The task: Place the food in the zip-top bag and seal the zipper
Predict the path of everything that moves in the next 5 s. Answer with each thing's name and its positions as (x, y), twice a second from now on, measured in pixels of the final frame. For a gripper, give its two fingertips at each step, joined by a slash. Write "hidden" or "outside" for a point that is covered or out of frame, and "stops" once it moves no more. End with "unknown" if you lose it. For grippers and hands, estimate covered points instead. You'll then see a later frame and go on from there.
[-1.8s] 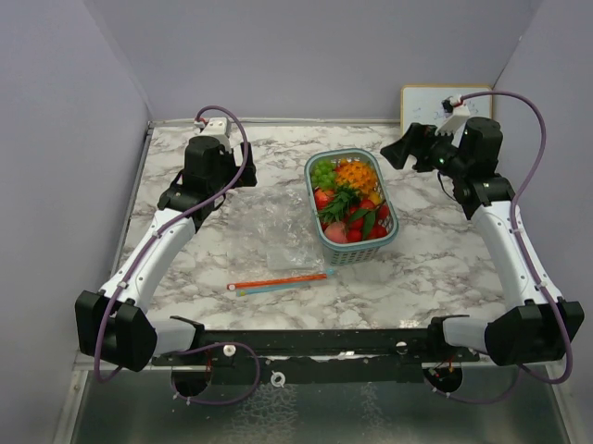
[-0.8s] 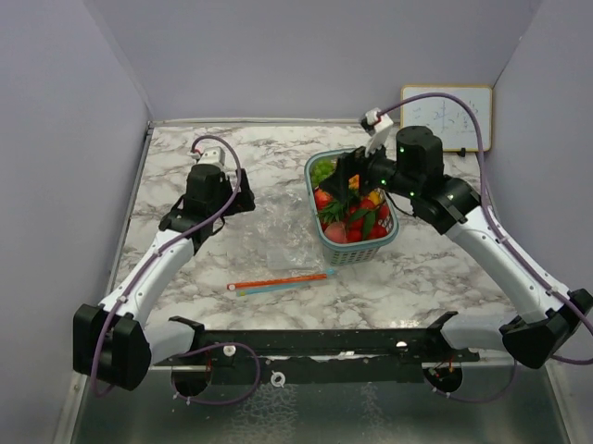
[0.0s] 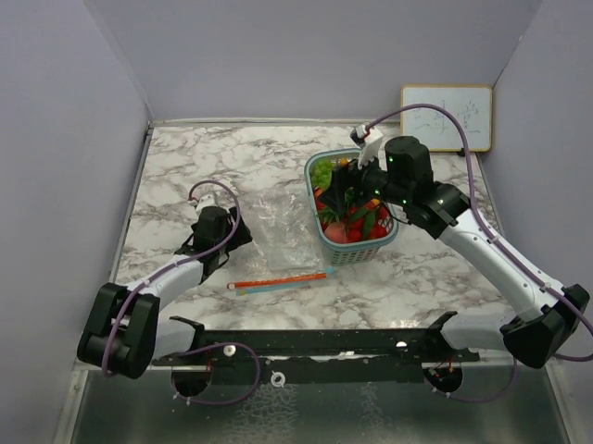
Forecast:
clear zip-top bag with orange zipper: (274, 237) (274, 237) (272, 237) (272, 234) (268, 225) (257, 211) (259, 209) (261, 208) (261, 206) (271, 226) (267, 224)
clear zip-top bag with blue zipper: (277, 243) (277, 243) (277, 243) (277, 241) (274, 234) (268, 225) (268, 225) (269, 230) (270, 238) (265, 256) (264, 259)
robot's left gripper: (225, 239)/(248, 230) (241, 230)/(241, 230) (225, 233)/(251, 225) (240, 239)/(245, 237) (239, 199)/(239, 199) (237, 194)/(237, 194) (245, 194)/(245, 194) (247, 195)/(247, 195) (244, 202)/(249, 200) (222, 199)/(248, 196) (232, 216)/(254, 216)
robot's right gripper: (318, 197)/(342, 181) (320, 200)/(342, 183) (309, 213)/(329, 194) (307, 215)/(327, 196) (295, 237)/(309, 214) (280, 257)/(293, 228) (263, 270)/(276, 239) (261, 257)/(276, 232) (275, 230)/(276, 229) (277, 213)/(278, 212) (269, 205)/(271, 204)

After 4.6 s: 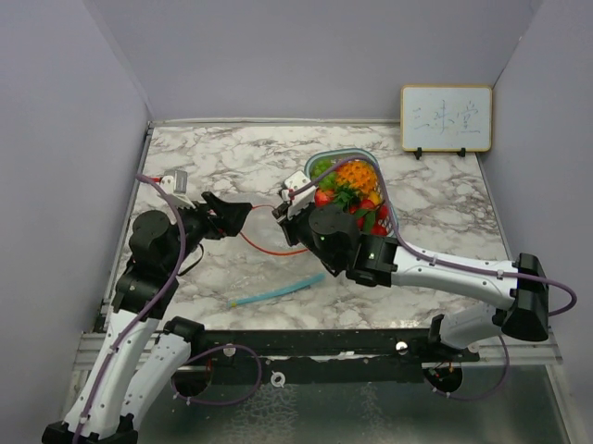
clear zip-top bag with orange zipper: (272, 229) (266, 224) (261, 212) (258, 200) (255, 202) (252, 196) (250, 201) (249, 204) (255, 202) stops
clear zip-top bag with blue zipper: (264, 259) (264, 259) (264, 259) (264, 259) (261, 259) (238, 264) (228, 268) (220, 271) (219, 271) (222, 268) (234, 261)
robot's left gripper: (230, 204)/(251, 203) (228, 216)/(251, 216) (215, 210)/(239, 214) (231, 212)/(251, 209) (248, 194)/(248, 194) (232, 184)/(232, 184) (237, 206)/(237, 206) (246, 199)/(246, 199) (249, 196)/(249, 196) (225, 197)/(225, 197) (235, 197)/(235, 197)
robot's right gripper: (273, 210)/(275, 209) (270, 204)/(271, 203) (275, 189)/(276, 189) (265, 189)/(267, 189) (267, 195)/(269, 195) (299, 179)/(301, 178) (281, 192)/(299, 183) (263, 205)/(284, 190) (272, 193)/(292, 185) (286, 190)/(307, 183) (279, 196)/(302, 182)

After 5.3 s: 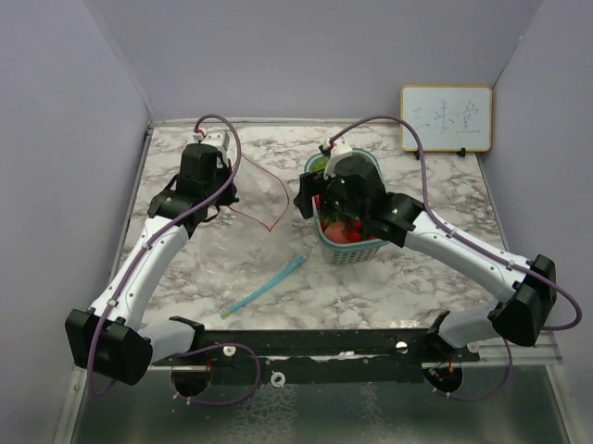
clear zip-top bag with orange zipper: (254, 196) (251, 183) (253, 192) (253, 196) (253, 196) (254, 193) (256, 188) (252, 183) (252, 186) (261, 206) (265, 210)
clear zip-top bag with blue zipper: (243, 257) (242, 258) (240, 259) (239, 261) (237, 263) (237, 263) (233, 265) (233, 265) (233, 265) (232, 268) (232, 273)
toy pineapple: (350, 186) (350, 186) (350, 183) (341, 171) (306, 171) (269, 194) (275, 193) (267, 193) (259, 193) (259, 205) (261, 218)
robot's left gripper: (235, 188)/(235, 188) (234, 177)/(234, 177) (238, 186)/(238, 186) (239, 191)/(239, 191) (239, 191)/(239, 191) (241, 184)/(241, 184) (243, 178)/(243, 178) (243, 178)/(243, 178) (251, 174)/(251, 174) (256, 194)/(256, 194) (250, 195)/(250, 195)
robot's right gripper: (297, 199)/(324, 189) (328, 201)/(357, 200) (324, 202)/(350, 206) (353, 197)/(356, 198) (310, 205)/(312, 204) (288, 221)/(290, 220) (295, 215)/(296, 214) (289, 212)/(291, 210) (280, 209)/(282, 207) (271, 204)/(277, 201) (268, 191)/(296, 175)

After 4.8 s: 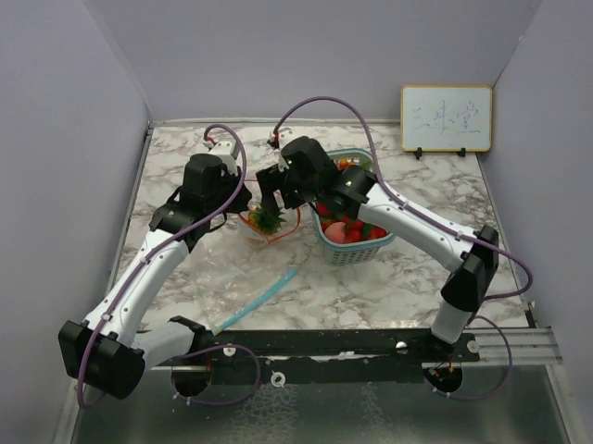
clear zip-top bag with orange zipper: (267, 215) (263, 204) (262, 202) (267, 201) (271, 201) (269, 206) (267, 211) (266, 212) (264, 210) stops
toy pineapple: (262, 220) (258, 215) (259, 214) (271, 213) (280, 213) (274, 218) (268, 224) (263, 227) stops
robot's left gripper: (252, 194)/(252, 194) (249, 183)/(249, 183) (246, 182)/(246, 182) (240, 185)/(240, 185) (228, 200)/(228, 200) (236, 196)/(236, 196) stops
robot's right gripper: (263, 203)/(290, 189) (275, 203)/(301, 188) (275, 216)/(297, 205) (287, 200)/(291, 199) (276, 186)/(277, 185) (289, 205)/(292, 203) (289, 196)/(321, 183) (307, 191)/(335, 183) (304, 189)/(331, 177) (318, 190)/(346, 183) (316, 198)/(343, 191)

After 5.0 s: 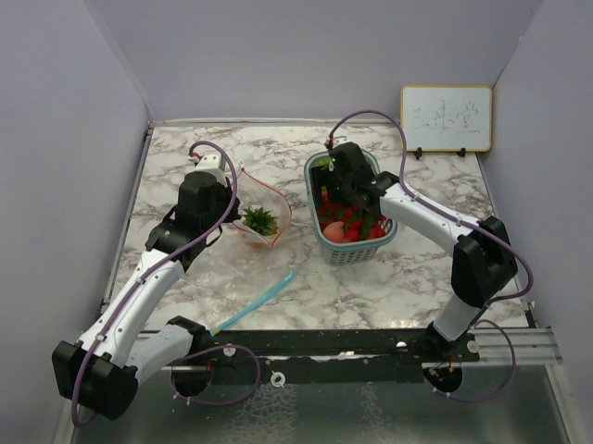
toy pineapple: (259, 228) (259, 228) (258, 227) (258, 226) (261, 228) (264, 228) (266, 227) (268, 226) stops
red apple: (329, 202) (327, 201) (324, 195) (291, 204) (276, 198) (270, 196) (266, 198) (261, 201) (257, 203) stops
green grape bunch: (323, 175) (322, 175) (322, 176) (324, 191) (325, 196) stops
robot's left gripper: (238, 200)/(238, 200) (237, 200)/(237, 200) (238, 200)/(238, 200) (242, 201)/(242, 201) (248, 196)/(248, 196) (258, 197)/(258, 197) (259, 201)/(259, 201) (257, 200)/(257, 200) (244, 197)/(244, 197) stops
robot's right gripper: (316, 197)/(343, 191) (318, 195)/(337, 191) (317, 189)/(336, 183) (284, 203)/(293, 190) (264, 204)/(276, 195) (262, 183)/(282, 176) (259, 180)/(291, 168) (276, 191)/(308, 180) (282, 190)/(285, 188) (288, 184)/(321, 168) (319, 169)/(340, 167)

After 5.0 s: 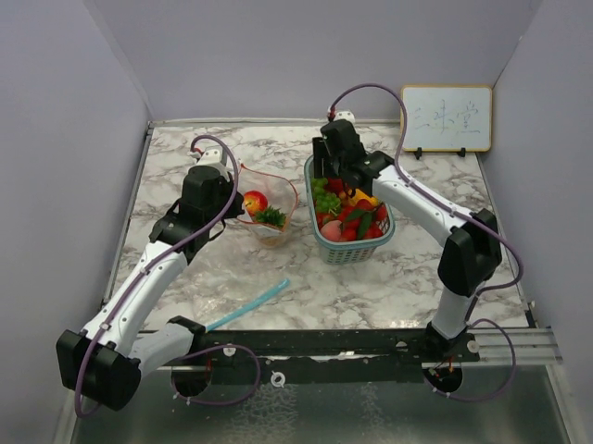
clear zip-top bag with orange zipper: (267, 204) (267, 205) (266, 205) (265, 205) (266, 206) (269, 209) (269, 211) (272, 211) (273, 213) (274, 217) (272, 211)
red apple: (255, 203) (251, 203) (251, 204) (250, 205) (250, 205) (253, 206) (253, 208) (253, 207) hidden hidden (235, 187)
red apple: (337, 183) (337, 183) (337, 185) (328, 179) (285, 179) (269, 194) (272, 200) (273, 203) (263, 203) (255, 206) (252, 200)
robot's left gripper: (242, 197)/(242, 197) (243, 197)/(243, 197) (243, 197)/(243, 197) (244, 197)/(244, 197) (246, 198)/(246, 198) (250, 198)/(250, 198) (253, 198)/(253, 198) (254, 197)/(254, 197) (256, 194)/(256, 194) (247, 194)/(267, 193) (202, 181)/(234, 195)
robot's right gripper: (318, 167)/(341, 165) (330, 168)/(354, 170) (325, 180)/(351, 180) (323, 170)/(347, 169) (270, 196)/(284, 181) (254, 199)/(273, 187) (255, 188)/(284, 174) (247, 162)/(277, 149) (247, 170)/(264, 164) (255, 173)/(257, 172) (246, 158)/(247, 156)

